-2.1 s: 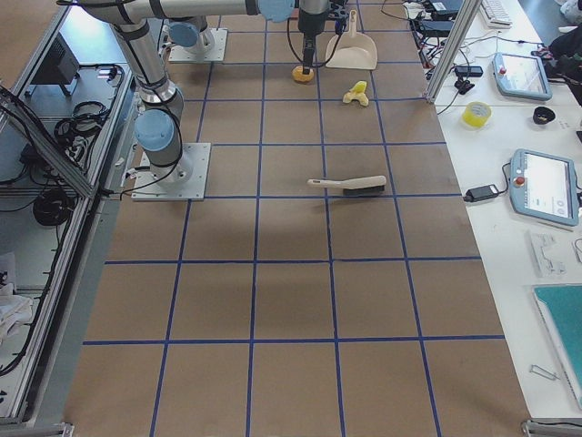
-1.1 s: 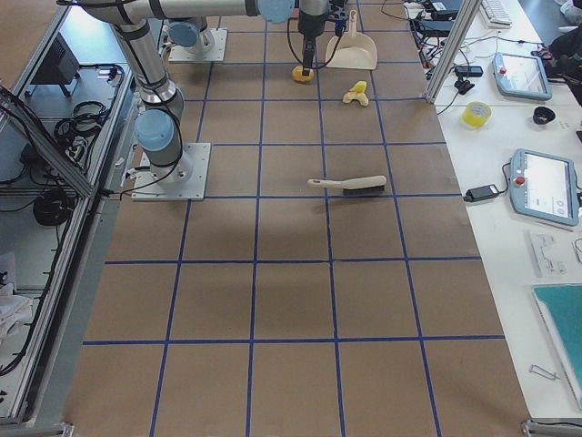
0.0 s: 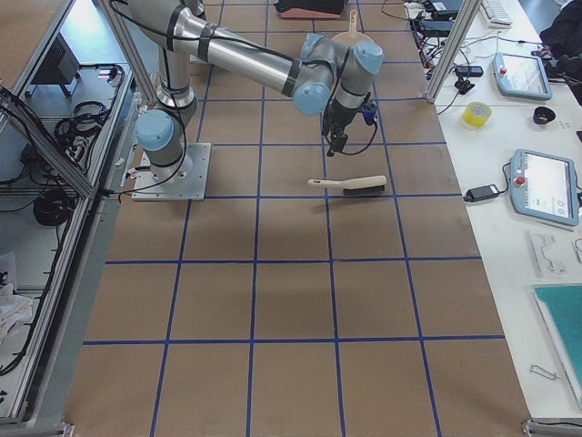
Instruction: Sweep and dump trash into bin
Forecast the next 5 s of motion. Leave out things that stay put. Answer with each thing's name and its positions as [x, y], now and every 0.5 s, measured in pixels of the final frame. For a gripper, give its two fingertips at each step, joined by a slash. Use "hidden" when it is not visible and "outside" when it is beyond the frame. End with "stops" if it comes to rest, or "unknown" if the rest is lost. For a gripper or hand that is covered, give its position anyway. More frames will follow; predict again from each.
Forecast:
beige hand brush with black bristles: [353, 185] [353, 185] [353, 185] [353, 185] [353, 185] [353, 183] [353, 163] [351, 134] [350, 114] [350, 107] [349, 99]
beige dustpan: [351, 48] [351, 48] [351, 48] [351, 48] [351, 48] [351, 48] [353, 47] [357, 46] [360, 48] [361, 55] [362, 60]
robot's left gripper: outside outside [345, 17]/[364, 16] [345, 23]/[364, 22] [344, 25]/[362, 24] [343, 28]/[360, 27] [349, 29]/[355, 29] [353, 25]/[360, 25] [354, 31]/[361, 31] [353, 39]/[360, 39] [354, 42]/[361, 42]
robot's right gripper: [324, 136]/[329, 156] [334, 166]/[339, 185] [320, 172]/[326, 192] [319, 176]/[324, 194] [319, 181]/[322, 191] [320, 183]/[321, 189] [328, 161]/[329, 166] [323, 118]/[323, 122] [319, 108]/[318, 111] [319, 100]/[319, 103] [320, 93]/[319, 97]

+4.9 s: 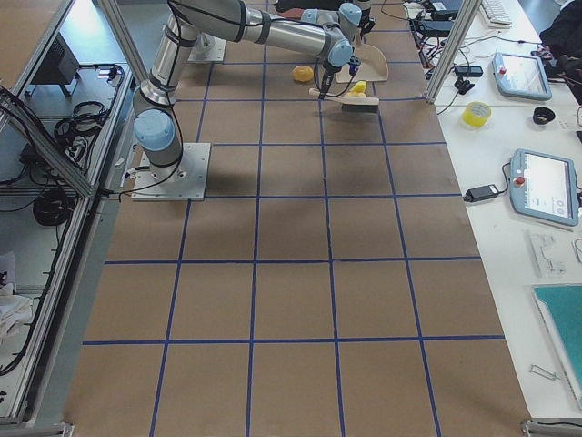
beige hand brush with black bristles: [349, 101] [350, 90] [350, 78] [349, 74] [348, 79] [338, 83] [312, 82] [295, 78] [296, 75] [298, 72] [305, 67]
beige dustpan: [362, 60] [362, 60] [363, 61] [362, 59] [361, 54] [359, 45] [343, 37] [322, 41] [314, 46] [306, 51] [306, 52]
yellow and green sponge: [359, 87] [360, 75] [361, 63] [362, 54] [361, 48] [359, 40] [345, 33] [325, 35] [316, 40] [307, 46] hidden
pale yellow croissant: [356, 96] [354, 82] [353, 69] [352, 60] [350, 55] [348, 48] [335, 41] hidden hidden hidden hidden
orange bread roll: [303, 74] [303, 74] [303, 74] [303, 74] [303, 74] [303, 74] [303, 74] [304, 72] [306, 70] [307, 67] [313, 59]
robot's left gripper: [354, 42]/[361, 41] [354, 43]/[361, 42] [354, 43]/[361, 42] [354, 43]/[361, 42] [354, 38]/[361, 38] [353, 24]/[360, 24] [334, 19]/[341, 19] [316, 22]/[323, 21] [307, 27]/[313, 27] [302, 31]/[308, 31] [301, 33]/[308, 34]
robot's right gripper: [321, 94]/[320, 98] [318, 84]/[317, 88] [321, 70]/[321, 75] [327, 67]/[327, 72] [327, 74]/[327, 79] [304, 73]/[302, 77] [273, 70]/[270, 73] [262, 64]/[258, 67] [267, 66]/[264, 70] [275, 60]/[273, 64] [284, 53]/[282, 58]

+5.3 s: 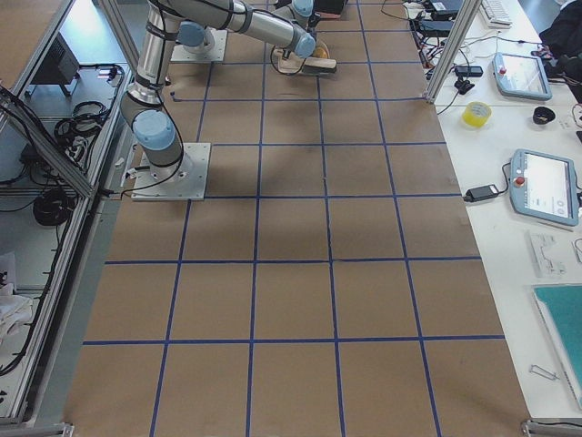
beige hand brush with black bristles: [309, 64] [314, 68] [333, 90] [351, 116] [355, 153] [357, 175] [357, 180] [356, 182] stops
beige dustpan: [306, 53] [309, 51] [315, 38] [322, 23] [333, 9] [338, 2] hidden hidden hidden hidden hidden
robot's left gripper: [302, 33]/[309, 34] [306, 34]/[313, 34] [311, 29]/[317, 29] [323, 11]/[330, 11] outside outside outside outside outside outside outside
robot's right gripper: [286, 55]/[284, 59] [289, 64]/[288, 69] [304, 79]/[303, 83] [320, 114]/[319, 119] [323, 154]/[323, 160] [324, 171]/[325, 177] [323, 176]/[324, 182] [322, 179]/[322, 185] [322, 180]/[322, 186] [324, 175]/[326, 190] [336, 162]/[338, 182]

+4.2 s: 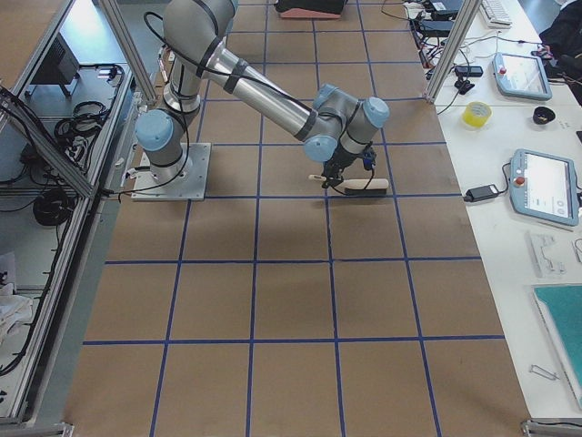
beige dustpan: hidden hidden hidden hidden hidden hidden hidden hidden [358, 26] [359, 39] [357, 46]
robot's left gripper: outside outside outside outside outside outside outside outside [352, 5]/[359, 5] [351, 24]/[358, 23] [351, 28]/[357, 28]
robot's right gripper: [323, 180]/[323, 187] [328, 172]/[330, 190] [338, 149]/[340, 168] [330, 104]/[331, 124] [325, 66]/[327, 84] [321, 59]/[323, 76] [320, 60]/[322, 78] stops

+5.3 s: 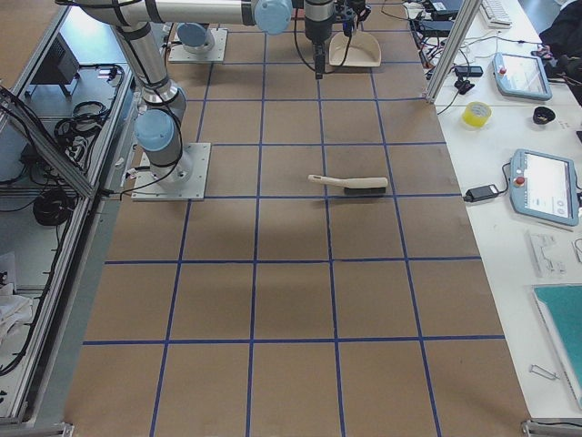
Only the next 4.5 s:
robot's left gripper: [350, 30]/[356, 30] [348, 32]/[355, 32] [346, 34]/[353, 35] [347, 33]/[353, 33] [347, 32]/[355, 32] [349, 27]/[358, 27] [350, 0]/[363, 3] outside outside outside

